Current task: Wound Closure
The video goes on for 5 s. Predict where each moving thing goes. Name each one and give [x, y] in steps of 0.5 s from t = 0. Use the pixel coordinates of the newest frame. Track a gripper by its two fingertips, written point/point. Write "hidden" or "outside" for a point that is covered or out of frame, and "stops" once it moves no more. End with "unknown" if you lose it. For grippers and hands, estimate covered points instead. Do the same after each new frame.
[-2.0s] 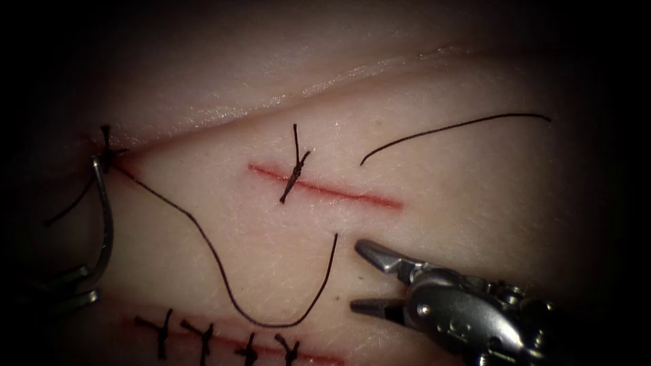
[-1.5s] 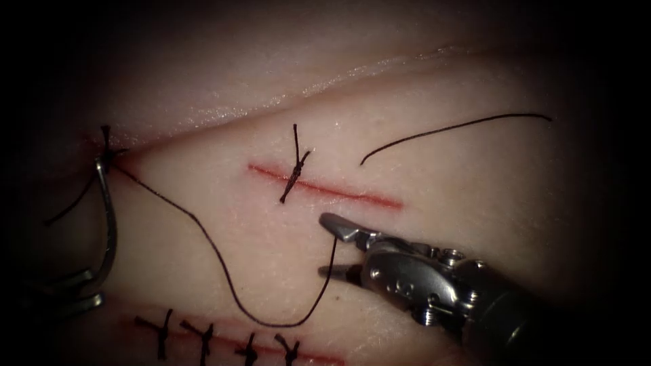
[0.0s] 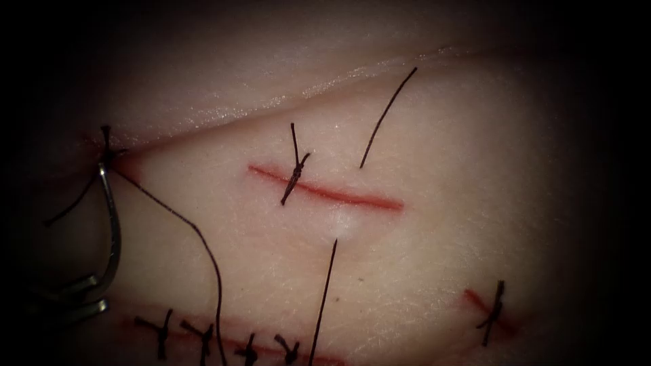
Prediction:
curved suture needle: [105, 240] [107, 240] [104, 237] [81, 227] [25, 213] [67, 220] [80, 228] [87, 232] [99, 239] [104, 242] [98, 260]
black suture thread: [269, 269] [264, 277] [267, 257] [287, 222] [228, 248] [239, 256] [247, 262] [251, 267] [256, 269] [261, 272] [263, 279]
left gripper: [96, 280]/[107, 305] [99, 281]/[109, 306] [96, 274]/[106, 300] [71, 260]/[80, 284] [12, 238]/[19, 256] [59, 256]/[68, 277] [74, 265]/[83, 286] [80, 266]/[91, 289] [91, 273]/[103, 298] [96, 281]/[108, 305] [76, 232]/[117, 311]
right gripper: outside outside [311, 340]/[313, 347] [416, 243]/[408, 313] [442, 200]/[419, 265] [440, 111]/[410, 138] [394, 94]/[369, 112] [363, 124]/[359, 132] [363, 117]/[359, 126] [366, 114]/[362, 124] [374, 88]/[351, 143]

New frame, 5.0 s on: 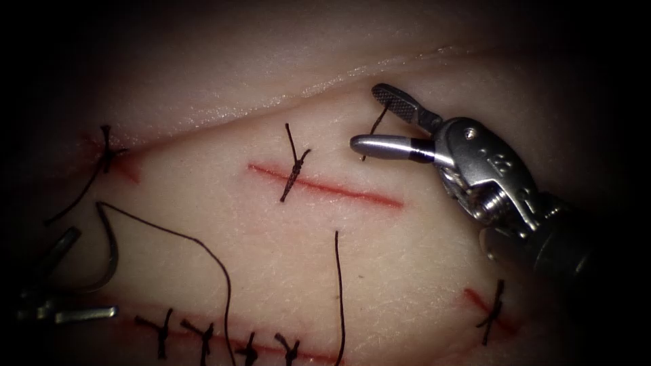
curved suture needle: [98, 260] [80, 254] [78, 262] [80, 262] [80, 262] [80, 263] [71, 252] [54, 238] [64, 247] [111, 274] [136, 293]
black suture thread: [263, 279] [259, 280] [261, 282] [264, 273] [264, 273] [264, 273] [264, 273] [275, 268] [296, 257] [324, 237] [341, 224]
left gripper: [76, 232]/[117, 311] [12, 264]/[33, 324] outside [103, 203]/[132, 319] [149, 197]/[150, 291] [174, 193]/[158, 270] [165, 204]/[156, 243] [162, 197]/[162, 208] [185, 179]/[187, 193] [237, 181]/[241, 192] [262, 189]/[267, 199]
right gripper: [374, 88]/[351, 143] [375, 105]/[353, 161] [392, 105]/[370, 162] [449, 97]/[428, 156] [453, 112]/[433, 171] [450, 126]/[429, 186] [442, 143]/[421, 207] [384, 163]/[367, 218] [307, 179]/[296, 215] [262, 192]/[257, 213] [240, 191]/[238, 203]

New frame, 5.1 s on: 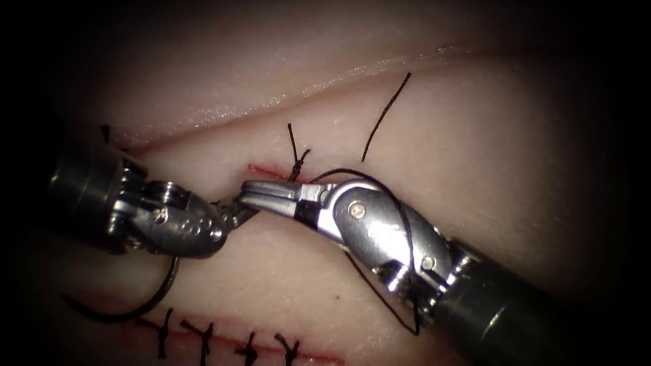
curved suture needle: [134, 295] [122, 328] [113, 312] [94, 245] [101, 238] [110, 253] [121, 283] [132, 313] [141, 281] [150, 248] [156, 217]
black suture thread: [342, 224] [335, 217] [327, 203] [315, 194] [329, 196] [337, 196] [341, 195] [345, 194] [350, 179] [355, 163] [358, 149]
left gripper: [259, 193]/[264, 202] [254, 208]/[259, 223] [254, 184]/[259, 201] [252, 141]/[256, 158] [262, 154]/[265, 167] [275, 173]/[278, 186] [291, 197]/[294, 210] [306, 222]/[310, 235] [312, 181]/[316, 195] [318, 141]/[321, 156] [319, 104]/[322, 120]
right gripper: [243, 186]/[240, 198] [274, 140]/[251, 189] [277, 149]/[255, 214] [261, 198]/[254, 264] [256, 199]/[254, 269] [275, 186]/[266, 254] [309, 163]/[287, 226] [343, 140]/[307, 197] [362, 124]/[324, 169] [381, 107]/[341, 141] [394, 96]/[355, 118]

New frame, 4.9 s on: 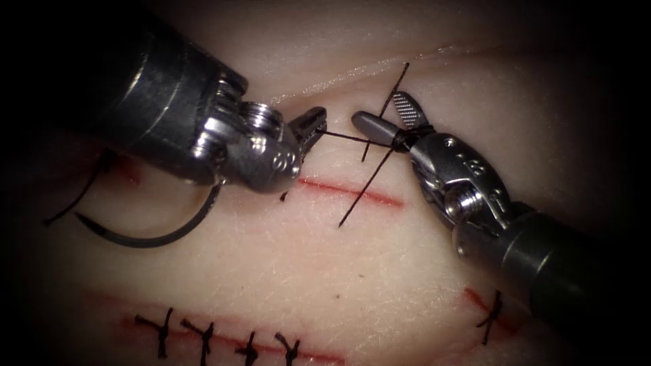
curved suture needle: [158, 223] [148, 193] [141, 152] [148, 74] [142, 20] hidden hidden hidden hidden hidden hidden
black suture thread: [359, 150] [355, 141] [349, 130] [340, 118] [339, 127] [339, 133] [333, 136] [325, 141] [324, 147] [324, 154] [340, 156]
left gripper: [322, 109]/[325, 124] [303, 87]/[306, 102] [287, 55]/[290, 69] [282, 0]/[286, 7] outside outside outside outside outside outside outside
right gripper: [397, 94]/[354, 118] [383, 104]/[361, 118] [366, 119]/[360, 125] [340, 154]/[333, 161] [339, 205]/[332, 211] [348, 222]/[341, 229] [342, 235]/[334, 242] [324, 244]/[318, 253] [323, 251]/[318, 260] [325, 257]/[322, 267] [333, 248]/[317, 292]

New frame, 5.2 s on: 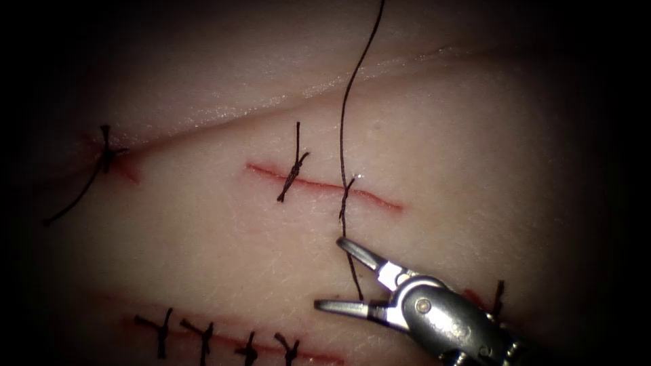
curved suture needle: hidden [120, 137] [140, 157] [159, 170] [166, 163] [159, 164] [143, 182] [119, 225] hidden hidden hidden
black suture thread: [351, 157] [339, 126] [342, 144] [346, 161] [349, 169] [345, 175] [340, 180] [330, 184] [303, 239] [313, 251] [323, 243]
left gripper: outside [227, 0]/[232, 14] [256, 37]/[261, 51] [283, 62]/[287, 76] [288, 50]/[292, 65] [280, 52]/[284, 68] [265, 71]/[269, 87] [240, 112]/[244, 128] [214, 235]/[219, 251] outside outside
right gripper: [339, 240]/[314, 305] [348, 205]/[344, 216] [336, 181]/[334, 192] [326, 178]/[327, 189] [318, 230]/[339, 252] [314, 237]/[361, 271] [326, 240]/[363, 263] [334, 233]/[341, 240] [336, 215]/[342, 223] [342, 196]/[348, 204] [348, 185]/[354, 193]

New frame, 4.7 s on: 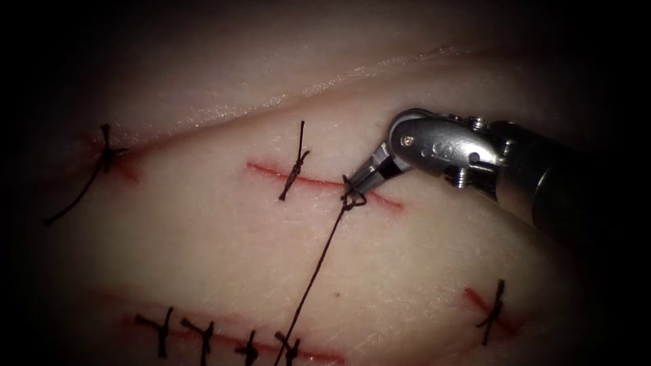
curved suture needle: hidden hidden hidden hidden hidden hidden hidden hidden hidden [162, 249] [187, 259]
black suture thread: [327, 244] [321, 242] [312, 245] [312, 241] [312, 237] [307, 236] [306, 231] [329, 194] [351, 157] [370, 147] [382, 168]
left gripper: outside outside outside outside outside outside [162, 346]/[167, 352] [216, 271]/[221, 280] [271, 196]/[275, 209] [316, 157]/[320, 170] [339, 168]/[343, 182]
right gripper: [346, 187]/[352, 195] [350, 183]/[356, 191] [349, 173]/[354, 182] [353, 160]/[354, 168] [357, 147]/[355, 155] [377, 123]/[371, 143] [397, 101]/[388, 137] [371, 117]/[365, 144] [346, 134]/[342, 151] [327, 149]/[325, 161] [333, 124]/[329, 137]

